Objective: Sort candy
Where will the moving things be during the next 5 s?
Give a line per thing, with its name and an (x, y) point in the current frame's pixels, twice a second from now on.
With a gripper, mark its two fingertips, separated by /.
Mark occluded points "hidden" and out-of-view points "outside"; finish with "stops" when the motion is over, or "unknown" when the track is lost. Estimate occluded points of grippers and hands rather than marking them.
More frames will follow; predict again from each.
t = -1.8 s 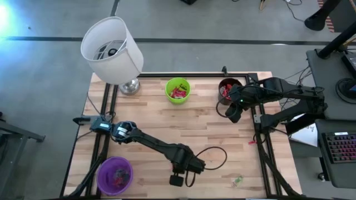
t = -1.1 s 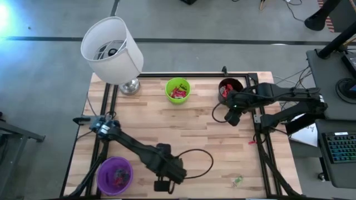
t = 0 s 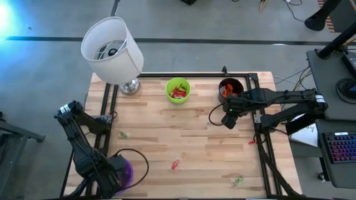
robot's left gripper: (106, 176)/(106, 176) (106, 175)/(107, 178) (120, 162)/(122, 167) (122, 161)/(123, 166) (118, 162)/(118, 167) (115, 164)/(114, 169) stops
robot's right gripper: (227, 116)/(230, 112) (225, 117)/(228, 114) (230, 138)/(232, 134) (232, 150)/(236, 147) (226, 161)/(230, 158) (217, 169)/(220, 166) (228, 176)/(234, 171) (236, 178)/(244, 178) (236, 179)/(244, 178) (237, 182)/(245, 181) (240, 181)/(242, 181)

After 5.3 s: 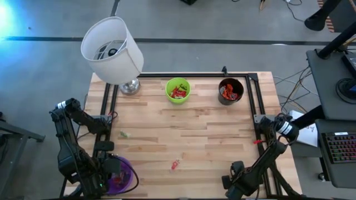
green wrapped candy: hidden hidden hidden (191, 155) (182, 146) (177, 142) stops
robot's left gripper: (116, 163)/(115, 169) (116, 163)/(115, 169) (115, 163)/(116, 169) (122, 158)/(123, 164) (133, 148)/(135, 155) (158, 140)/(161, 150) (170, 135)/(173, 144) (171, 134)/(173, 141) (175, 139)/(176, 147) (176, 139)/(177, 145) (176, 139)/(176, 142)
robot's right gripper: (242, 181)/(242, 181) (244, 181)/(244, 181) (216, 173)/(216, 173) (195, 159)/(195, 159) (181, 147)/(181, 147) (178, 143)/(178, 142) (176, 142)/(176, 142) (177, 145)/(177, 145) stops

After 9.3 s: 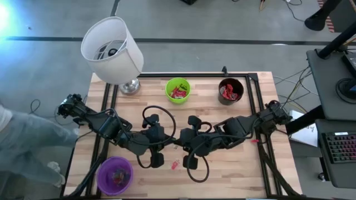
green wrapped candy: (174, 141) (171, 143) (168, 146) (166, 148) (165, 148) stops
robot's left gripper: (176, 141)/(176, 141) (175, 143)/(175, 143) (169, 143)/(169, 143) (167, 146)/(167, 146) (167, 147)/(167, 147) (166, 147)/(166, 147) stops
robot's right gripper: (175, 141)/(175, 141) (174, 144)/(174, 144) (168, 146)/(168, 146) (165, 150)/(165, 149) stops

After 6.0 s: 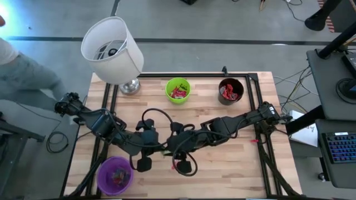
robot's left gripper: (165, 149)/(165, 149) (165, 149)/(165, 149) (160, 151)/(160, 151) (139, 160)/(139, 160) (117, 170)/(117, 170) (114, 176)/(114, 176) (111, 167)/(111, 169) (117, 161)/(117, 167) (130, 151)/(131, 157) (131, 151)/(132, 156) (133, 149)/(135, 155)
robot's right gripper: (163, 152)/(163, 149) (164, 153)/(163, 147) (163, 152)/(162, 147) (166, 152)/(165, 146) (165, 152)/(164, 147) (163, 152)/(163, 147) (167, 152)/(168, 146) (173, 154)/(174, 148) (174, 157)/(173, 151) (178, 162)/(176, 156) (179, 164)/(176, 159)

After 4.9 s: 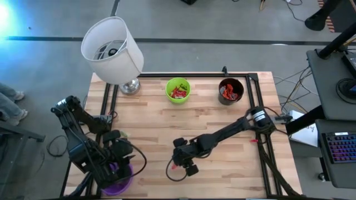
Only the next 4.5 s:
pink wrapped candy: (175, 164) (175, 164) (174, 164) (170, 161) (166, 159) (163, 155) (160, 148) (160, 148) hidden hidden
robot's left gripper: (133, 150)/(134, 155) (135, 148)/(137, 153) (135, 148)/(137, 153) (135, 148)/(137, 153) (139, 145)/(141, 152) (147, 147)/(148, 154) (153, 149)/(153, 156) (155, 151)/(155, 154) (155, 152)/(155, 153) (154, 155)/(154, 155)
robot's right gripper: (179, 163)/(176, 158) (179, 165)/(177, 160) (178, 162)/(177, 162) (177, 162)/(177, 162) (169, 161)/(169, 161) (166, 156)/(166, 156) (163, 150)/(163, 150) (163, 148)/(163, 148) (163, 149)/(163, 148) (163, 151)/(163, 146)

